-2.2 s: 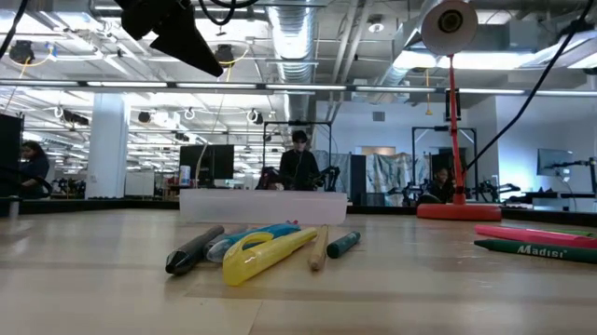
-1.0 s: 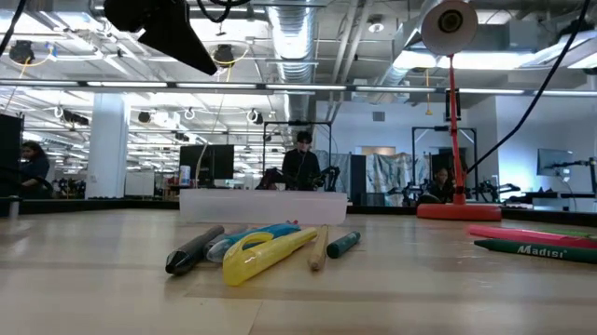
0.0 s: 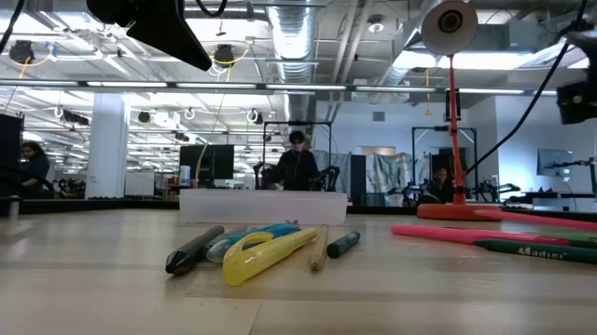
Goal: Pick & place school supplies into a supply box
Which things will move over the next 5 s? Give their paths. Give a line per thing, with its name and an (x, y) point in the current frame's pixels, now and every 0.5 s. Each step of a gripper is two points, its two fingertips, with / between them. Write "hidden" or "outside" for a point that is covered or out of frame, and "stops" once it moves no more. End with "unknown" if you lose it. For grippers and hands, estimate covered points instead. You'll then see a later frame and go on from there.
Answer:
thin pink pen: (552, 221) (506, 190) (394, 165) (311, 156) (277, 152) (270, 176) (269, 213) stops
robot's left gripper: (210, 64)/(209, 67) (199, 71)/(199, 76) (162, 72)/(161, 76) (137, 53)/(134, 54) (131, 48)/(128, 49) (131, 49)/(128, 50) (136, 48)/(130, 48) (178, 90)/(157, 89) (225, 164)/(199, 174) (241, 200)/(210, 210) (236, 208)/(204, 215)
robot's right gripper: outside (546, 198)/(546, 198) (428, 171)/(428, 171) (336, 165)/(336, 165) (310, 166)/(310, 166) (303, 165)/(304, 164) (304, 166)/(305, 163) (339, 158)/(337, 153) (419, 77)/(417, 76) (476, 87)/(471, 87) (478, 93)/(474, 94)

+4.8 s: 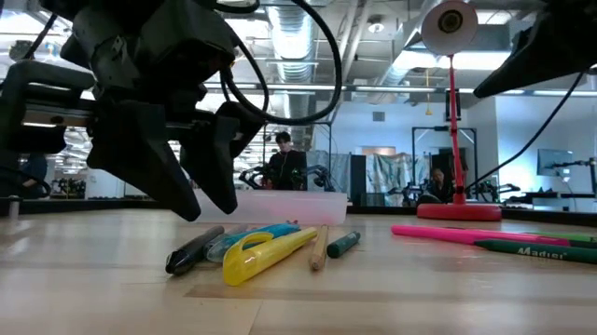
black retractable pen: (194, 249) (202, 251) (213, 248) (231, 247) (205, 239) (121, 233) (99, 225) (139, 199) (179, 173) (217, 154) (244, 166)
gray pen: (225, 240) (230, 241) (234, 241) (240, 238) stops
teal pen: (253, 242) (264, 243) (267, 242) (283, 241) (295, 238) stops
yellow highlighter: (266, 255) (292, 257) (312, 258) (337, 257) (367, 254) stops
wooden pencil: (319, 248) (319, 248) (326, 248) (335, 246) (345, 244) stops
dark green crayon: (343, 245) (343, 245) (360, 246) (360, 245) (365, 243) stops
red crayon: hidden hidden (287, 246) (265, 239) hidden (271, 239) stops
robot's left gripper: (235, 208)/(202, 214) (234, 237)/(201, 247) (211, 255)/(177, 263) (182, 268)/(163, 271) (151, 275)/(140, 276) (70, 249)/(60, 249) (46, 248)/(36, 249) (49, 233)/(44, 233) (96, 187)/(92, 188) (213, 158)/(213, 159) (246, 168)/(247, 168)
robot's right gripper: (479, 94)/(475, 94) (477, 91)/(473, 92) (477, 91)/(473, 92) (477, 91)/(473, 92) (477, 91)/(473, 92) (477, 91)/(473, 92) (476, 90)/(473, 92) (476, 91)/(473, 92) (480, 113)/(476, 113) (480, 122)/(477, 122) (481, 123)/(477, 122)

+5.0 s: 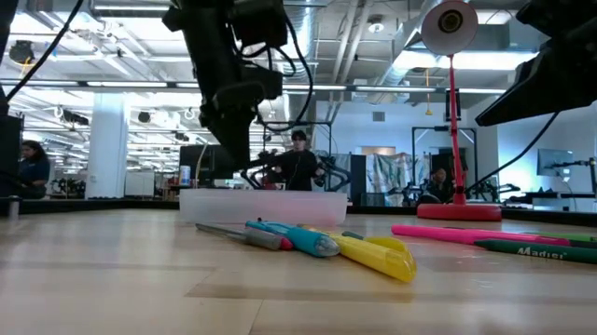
black retractable pen: (244, 166) (254, 210) stops
robot's left gripper: (246, 168)/(247, 168) (248, 168)/(251, 171) (243, 138)/(243, 144) (238, 89)/(240, 96) (235, 84)/(238, 90) (230, 89)/(233, 96) (216, 109)/(218, 118) (203, 121)/(204, 130) (186, 119)/(186, 129) (174, 116)/(173, 127) (162, 121)/(161, 132)
robot's right gripper: (481, 123)/(477, 122) (480, 122)/(477, 123) (548, 155)/(538, 163) outside outside outside outside outside outside (539, 203)/(538, 203) (413, 138)/(413, 137)

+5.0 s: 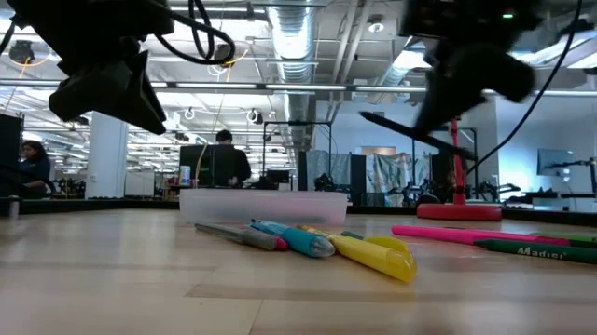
slim black pen: (417, 135) (331, 117) (299, 146) (276, 186) (272, 208) stops
teal pen: (293, 238) (293, 238) (293, 238) (293, 238) (293, 238) (293, 238) (293, 238) (293, 238) (293, 238) (293, 238) (314, 234)
yellow highlighter: (367, 254) (367, 254) (367, 254) (367, 254) (367, 254) (367, 254) (367, 254) (367, 254) (367, 254) (367, 254) (394, 250)
red crayon: (268, 239) (268, 239) (268, 239) (268, 239) (268, 239) (268, 239) (268, 239) (268, 239) (268, 239) (268, 239) (287, 235)
robot's left gripper: (162, 121)/(161, 132) (151, 118)/(150, 128) (132, 119)/(130, 129) (134, 117)/(132, 127) (137, 117)/(135, 127) (157, 124)/(157, 134) (210, 124)/(203, 135) (241, 138)/(223, 143) (238, 207)/(219, 215) (236, 232)/(219, 237) (211, 251)/(203, 253)
robot's right gripper: (413, 138)/(413, 137) (326, 116)/(326, 116) (284, 145)/(284, 144) (280, 172)/(281, 171) (280, 157)/(287, 152) (331, 96)/(329, 94) (407, 59)/(400, 59) (466, 45)/(453, 50) (496, 64)/(481, 67) (500, 89)/(485, 91) (501, 89)/(486, 91)

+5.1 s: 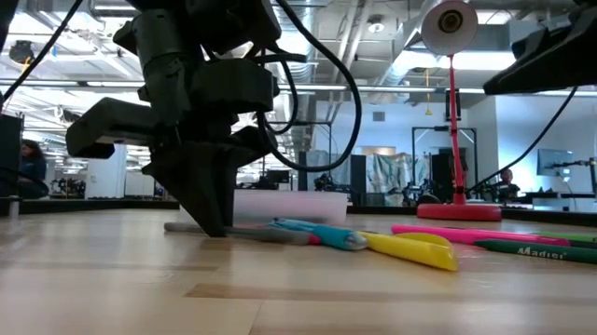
gray pen: (237, 233) (228, 231) (218, 231) (150, 222) (207, 164) (251, 158) (257, 173) (255, 188) (256, 195) (256, 203) (257, 206)
dark green crayon: hidden (437, 242) (453, 241) (453, 241) (453, 241) (453, 241) (453, 241) (453, 241) (453, 241) (453, 241) (446, 241)
robot's left gripper: (206, 252)/(199, 254) (182, 256)/(179, 257) (178, 256)/(175, 257) (142, 221)/(139, 221) (200, 164)/(198, 165) (256, 159)/(256, 160) (257, 174)/(257, 174) (253, 177)/(254, 182) (271, 157)/(267, 163) (267, 124)/(262, 132) (262, 101)/(261, 109)
robot's right gripper: (501, 88)/(486, 90) (501, 88)/(487, 91) (501, 88)/(487, 91) (501, 89)/(487, 92) (502, 89)/(487, 93) (503, 89)/(488, 93) (503, 89)/(488, 93) (502, 89)/(488, 94) (523, 132)/(513, 142) outside/(592, 208) outside

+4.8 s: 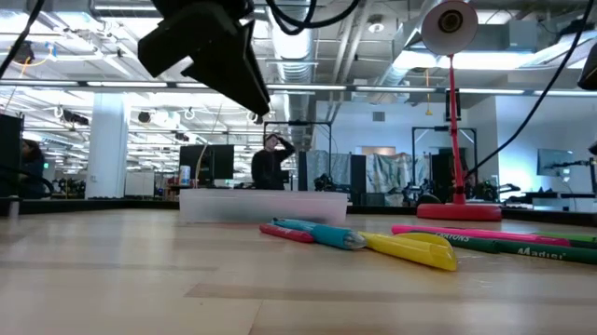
dark green crayon: (453, 241) (434, 242) (419, 242) stops
dark green crayon: (548, 251) (544, 255) (534, 258) stops
lime green pen: (584, 239) (584, 239) (584, 239) (584, 239) (584, 239) (582, 237) (574, 228) (566, 219) (554, 208) (525, 192) (449, 174)
robot's left gripper: (266, 102)/(265, 111) (260, 95)/(259, 104) (237, 116)/(234, 126) (203, 101)/(204, 117) (201, 69)/(203, 86) (203, 80)/(203, 97) (207, 89)/(208, 104) (201, 103)/(200, 118) (208, 93)/(208, 108) (202, 110)/(202, 124) (193, 120)/(192, 134)
robot's right gripper: outside outside outside outside outside outside outside (581, 248)/(581, 248) (532, 201)/(532, 200) (504, 191)/(504, 191) (439, 176)/(439, 176)

